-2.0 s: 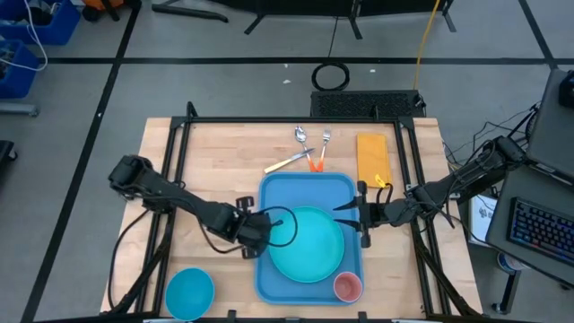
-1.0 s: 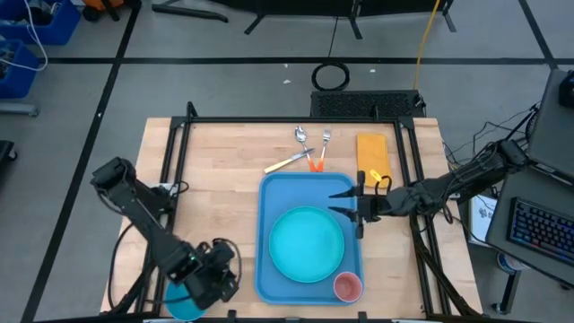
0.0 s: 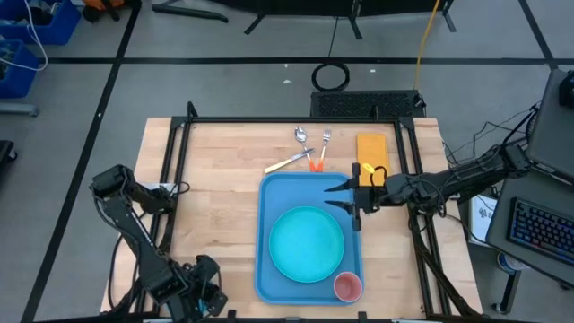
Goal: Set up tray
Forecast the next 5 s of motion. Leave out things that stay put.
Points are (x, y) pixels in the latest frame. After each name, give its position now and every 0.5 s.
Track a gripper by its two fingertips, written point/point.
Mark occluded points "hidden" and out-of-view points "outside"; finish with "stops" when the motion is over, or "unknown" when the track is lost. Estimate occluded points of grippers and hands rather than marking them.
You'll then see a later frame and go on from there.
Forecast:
blue bowl: (189, 293) (189, 293) (189, 292) (196, 276) (206, 259) (215, 239) (244, 218) (274, 207) (291, 215) (302, 230) (308, 238)
robot's left gripper: (214, 287)/(222, 294) (207, 289)/(216, 295) (208, 293)/(216, 300) (213, 292)/(214, 293) (220, 276)/(220, 276) (226, 259)/(226, 260) (250, 237)/(250, 238) (277, 230)/(277, 231) (288, 238)/(288, 238) (294, 249)/(294, 250) (297, 257)/(297, 258)

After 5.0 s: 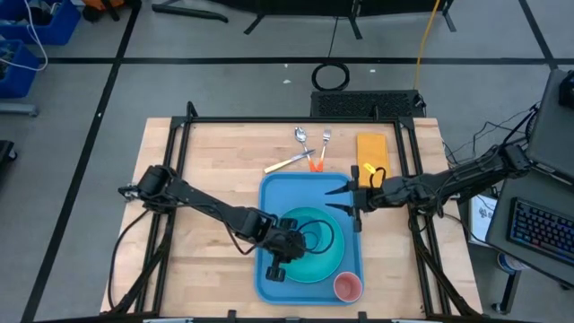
robot's left gripper: (297, 257)/(297, 258) (297, 258)/(297, 259) (297, 257)/(297, 260) (300, 259)/(299, 261) (301, 259)/(300, 263) (300, 253)/(299, 257) (285, 229)/(284, 233) (267, 221)/(267, 221) (261, 211)/(261, 212) stops
robot's right gripper: (325, 203)/(325, 194) (325, 203)/(325, 194) (325, 203)/(325, 195) (325, 203)/(325, 195) (325, 203)/(325, 195) (325, 203)/(325, 195) (326, 204)/(325, 195) (326, 190)/(328, 182) (341, 168)/(344, 162) (362, 172)/(367, 167) (362, 184)/(368, 176)

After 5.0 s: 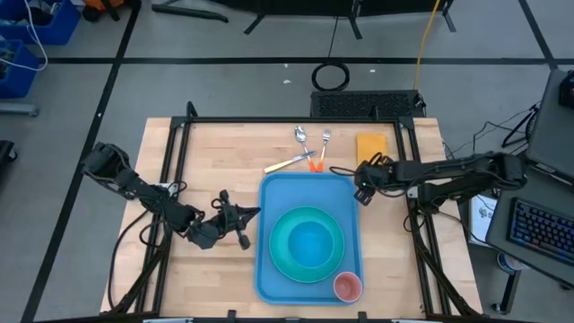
folded yellow napkin: (373, 160) (373, 160) (373, 160) (372, 160) (371, 159) (370, 160) (364, 168) (357, 176) (346, 185) (337, 186) (330, 185)
robot's right gripper: (362, 184)/(368, 176) (359, 187)/(367, 177) (359, 188)/(367, 178) (364, 184)/(369, 179) (364, 182)/(365, 181) (361, 180)/(361, 179) (353, 180)/(353, 180) (349, 189)/(350, 189) (337, 194)/(337, 194) (325, 193)/(325, 193) (319, 190)/(319, 190)

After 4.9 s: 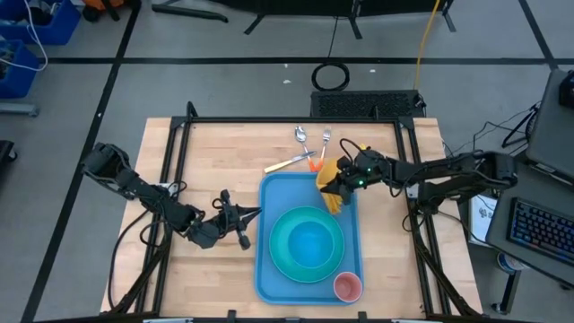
folded yellow napkin: (331, 185) (324, 186) (317, 187) stops
robot's left gripper: (262, 208)/(263, 210) (263, 205)/(264, 207) (263, 205)/(264, 207) (268, 199)/(269, 201) (276, 209)/(276, 211) (277, 192)/(276, 202) (282, 193)/(280, 204) (291, 201)/(288, 212) (296, 202)/(292, 213) stops
robot's right gripper: (320, 190)/(320, 189) (316, 190)/(316, 188) (316, 192)/(315, 187) (326, 190)/(325, 185) (326, 184)/(326, 178) (329, 162)/(331, 156) (331, 155)/(334, 150) stops

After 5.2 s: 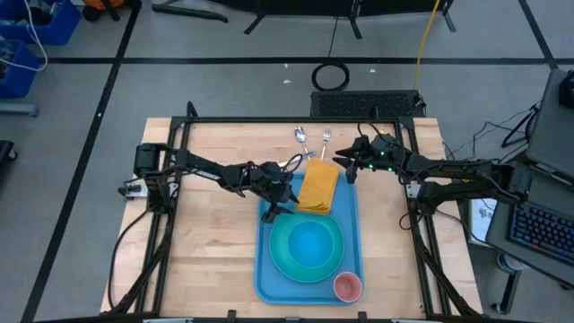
folded yellow napkin: (317, 187) (317, 187) (317, 187) (317, 187) (317, 187) (315, 186) (309, 185) (303, 184) (299, 184) stops
robot's left gripper: (299, 203)/(295, 214) (300, 203)/(296, 213) (300, 203)/(297, 211) (300, 205)/(296, 213) (302, 205)/(299, 213) (301, 207)/(301, 207) (296, 200)/(296, 201) (278, 199)/(278, 200) (271, 188)/(271, 189) stops
robot's right gripper: (332, 157)/(335, 152) (332, 157)/(335, 152) (332, 157)/(335, 152) (332, 157)/(335, 152) (332, 157)/(335, 152) (332, 157)/(335, 153) (332, 157)/(335, 152) (333, 160)/(335, 155) (333, 171)/(335, 167) (331, 168)/(334, 165) (329, 167)/(331, 164)

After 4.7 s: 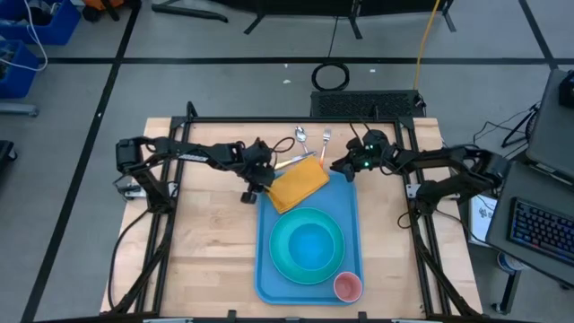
folded yellow napkin: (297, 184) (297, 184) (297, 184) (297, 184) (297, 184) (297, 185) (297, 187) (299, 189) (302, 193) (303, 196) (303, 199)
robot's right gripper: (330, 166)/(332, 163) (326, 165)/(328, 162) (318, 166)/(320, 163) (317, 167)/(319, 165) (315, 170)/(316, 168) (317, 170)/(317, 170) (317, 169)/(317, 169) (319, 174)/(319, 174) (326, 183)/(326, 183) (327, 191)/(327, 191) (330, 197)/(330, 197)

